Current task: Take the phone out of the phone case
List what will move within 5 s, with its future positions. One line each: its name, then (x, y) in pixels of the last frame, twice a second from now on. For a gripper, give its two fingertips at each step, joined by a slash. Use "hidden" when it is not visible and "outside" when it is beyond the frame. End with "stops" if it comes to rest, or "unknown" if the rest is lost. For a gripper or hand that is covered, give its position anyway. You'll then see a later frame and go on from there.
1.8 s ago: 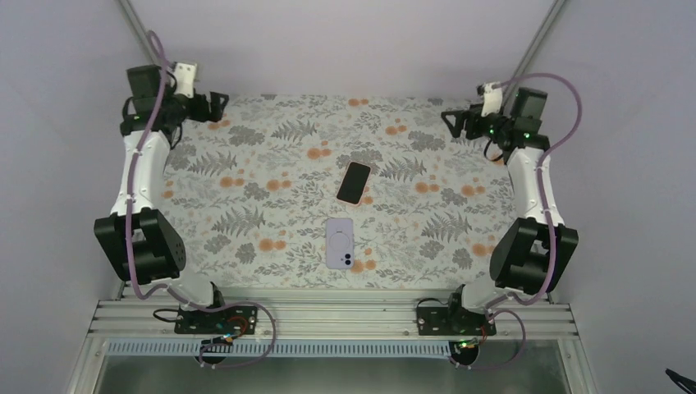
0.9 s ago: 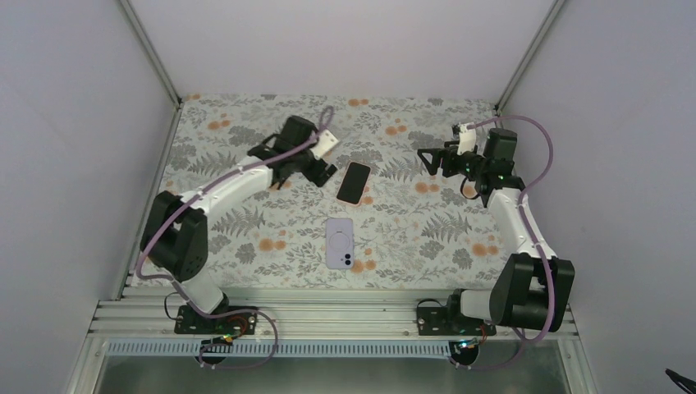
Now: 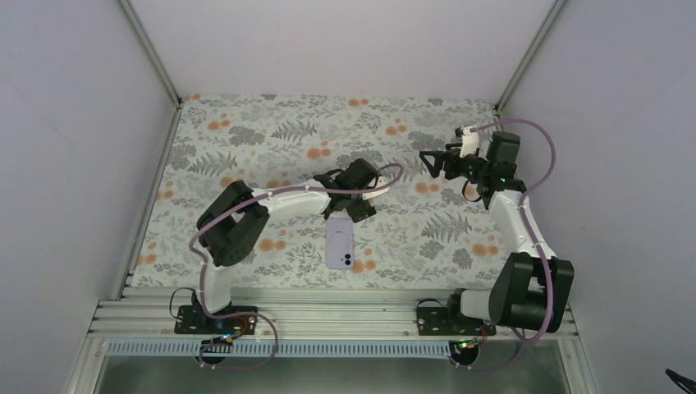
black phone: hidden (347, 180) (345, 178) (344, 177) (345, 179) (347, 184) (350, 188) (352, 197) (354, 207) (353, 207) (360, 176)
pink phone case: hidden (347, 180) (345, 178) (344, 177) (345, 179) (347, 184) (350, 188) (352, 197) (354, 207) (353, 207) (360, 176)
robot's left gripper: (356, 180)/(369, 209) (347, 170)/(363, 197) (326, 169)/(346, 190) (327, 171)/(345, 190) (330, 172)/(344, 190) (326, 174)/(335, 195) (335, 163)/(335, 190) (346, 178)/(333, 203) (349, 190)/(330, 210) (350, 191)/(331, 209) (346, 145)/(334, 180)
robot's right gripper: (421, 154)/(446, 147) (422, 153)/(447, 146) (424, 153)/(449, 146) (424, 153)/(448, 146) (423, 151)/(446, 144) (422, 151)/(445, 144) (416, 159)/(433, 153) (383, 185)/(393, 177) (358, 209)/(362, 202) (353, 211)/(353, 210) (362, 184)/(362, 183)

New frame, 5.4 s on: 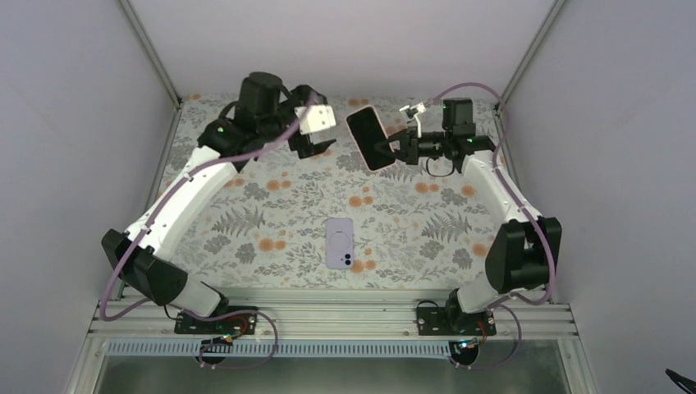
black phone: (371, 138) (376, 110) (378, 98) (378, 101) (379, 108) (380, 119) (378, 136) (374, 150) (371, 158) stops
pink phone case: (371, 138) (376, 110) (378, 98) (378, 101) (379, 108) (380, 119) (378, 136) (374, 150) (371, 158) stops
robot's left gripper: (325, 99)/(335, 141) (328, 92)/(336, 118) (352, 115)/(352, 131) (370, 117)/(368, 128) (375, 121)/(375, 125) (374, 128)/(374, 131) (368, 151)/(368, 154) (363, 162)/(362, 165) (360, 170)/(360, 172) stops
robot's right gripper: (375, 147)/(376, 146) (381, 116)/(381, 114) (382, 109)/(382, 107) (382, 112)/(381, 111) (383, 114)/(382, 113) (383, 115)/(382, 112) (382, 121)/(383, 110) (380, 130)/(382, 122) (377, 140)/(378, 133) (372, 147)/(373, 141) (370, 148)/(370, 146)

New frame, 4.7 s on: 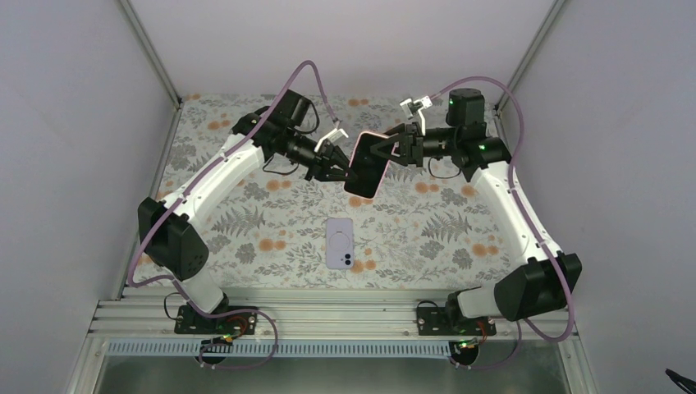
black phone: (369, 164) (369, 158) (372, 143) (374, 138) (375, 137) (375, 136) (374, 135) (373, 134) (376, 141) stops
pink phone case: (369, 164) (369, 158) (372, 143) (374, 138) (375, 137) (375, 136) (374, 135) (373, 134) (376, 141) stops
robot's left gripper: (358, 175)/(357, 178) (359, 167)/(358, 173) (347, 159)/(344, 172) (343, 156)/(340, 166) (347, 160)/(346, 166) (347, 159)/(346, 163) (345, 157)/(345, 161) (344, 157)/(343, 160) (335, 155)/(335, 160) (337, 150)/(334, 162) (347, 156)/(343, 169)
robot's right gripper: (371, 149)/(371, 144) (370, 146)/(370, 145) (377, 128)/(377, 127) (378, 123)/(378, 122) (378, 123)/(378, 122) (379, 121)/(378, 120) (379, 121)/(378, 119) (378, 121)/(377, 120) (383, 130)/(382, 129) (381, 126)/(380, 125) (381, 123)/(380, 122)

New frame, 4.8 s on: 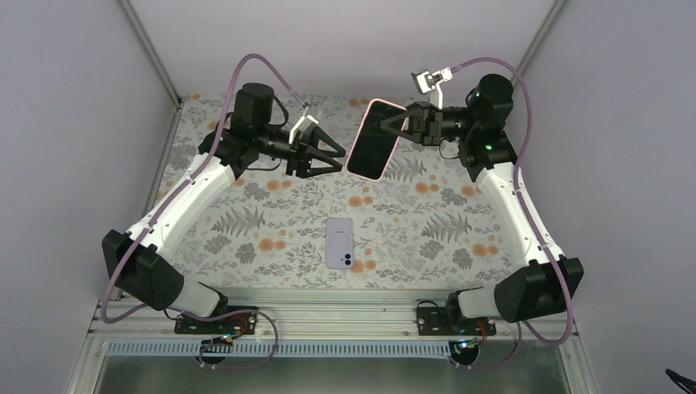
black phone: (375, 139) (377, 139) (378, 136) (378, 133) (370, 143) (365, 150) (361, 153) (355, 147) (348, 138) (339, 129) (329, 123)
pink phone case: (375, 139) (377, 139) (378, 136) (378, 133) (370, 143) (365, 150) (361, 153) (355, 147) (348, 138) (339, 129) (329, 123)
robot's left gripper: (345, 154)/(341, 168) (348, 156)/(345, 168) (349, 154)/(348, 163) (348, 148)/(348, 155) (349, 154)/(349, 159) (350, 161)/(349, 165) (349, 164)/(349, 166) (347, 166)/(347, 167) (336, 155)/(336, 155) (329, 141)/(329, 141) (319, 137)/(320, 136)
robot's right gripper: (381, 123)/(380, 123) (381, 123)/(380, 122) (382, 123)/(381, 122) (381, 120)/(380, 119) (372, 129)/(371, 128) (363, 141)/(363, 139) (359, 141)/(359, 140) (353, 138)/(353, 137) (344, 128)/(343, 127) (351, 110)/(353, 105) (352, 105)/(370, 92)

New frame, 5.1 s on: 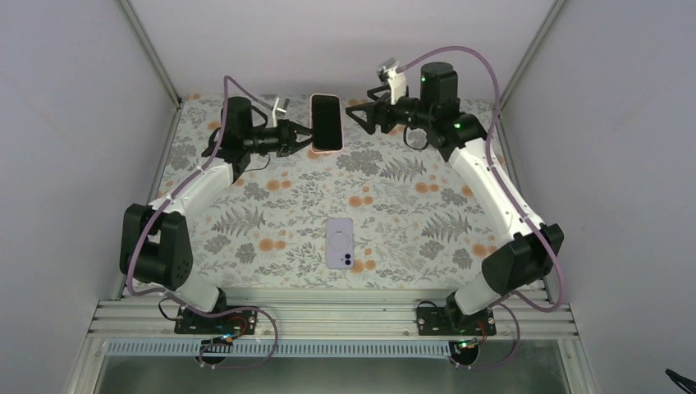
robot's right gripper: (347, 111)/(367, 95) (319, 142)/(341, 118) (309, 151)/(328, 128) (310, 150)/(329, 126) (309, 149)/(329, 125) (310, 143)/(331, 118) (311, 149)/(331, 125) (314, 145)/(332, 122) (317, 141)/(332, 121) (318, 138)/(329, 122) (321, 135)/(325, 129)

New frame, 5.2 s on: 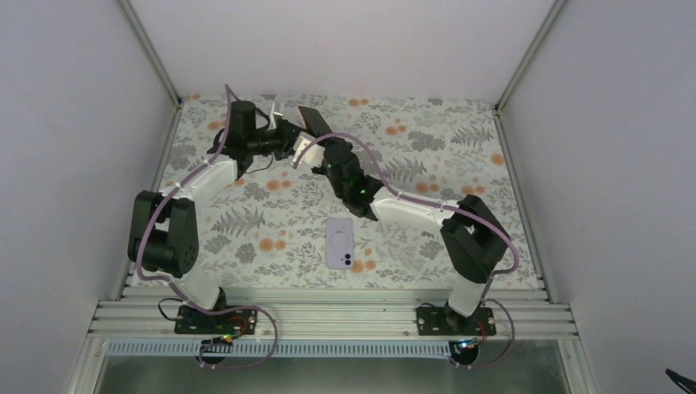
black phone: (319, 127) (318, 130) (318, 132) (322, 134) (327, 130) (349, 93) (363, 107) stops
pink phone case: (316, 130) (315, 132) (316, 135) (320, 136) (323, 136) (316, 144) (324, 157) (324, 164) stops
robot's left gripper: (313, 137)/(314, 135) (314, 141)/(315, 139) (316, 142)/(317, 140) (317, 145)/(318, 144) (317, 146)/(319, 145) (308, 157)/(310, 155) (316, 170)/(318, 168) (318, 174)/(320, 173) (309, 176)/(323, 169) (298, 143)/(321, 134) (303, 106)/(322, 101)
robot's right gripper: (322, 134)/(323, 133) (323, 137)/(324, 136) (327, 138)/(328, 136) (332, 137)/(333, 135) (338, 134)/(340, 132) (359, 102)/(360, 101) (372, 119)/(374, 117) (374, 119)/(376, 118) (374, 120)/(376, 118) (374, 118)/(376, 117) (362, 114)/(364, 113)

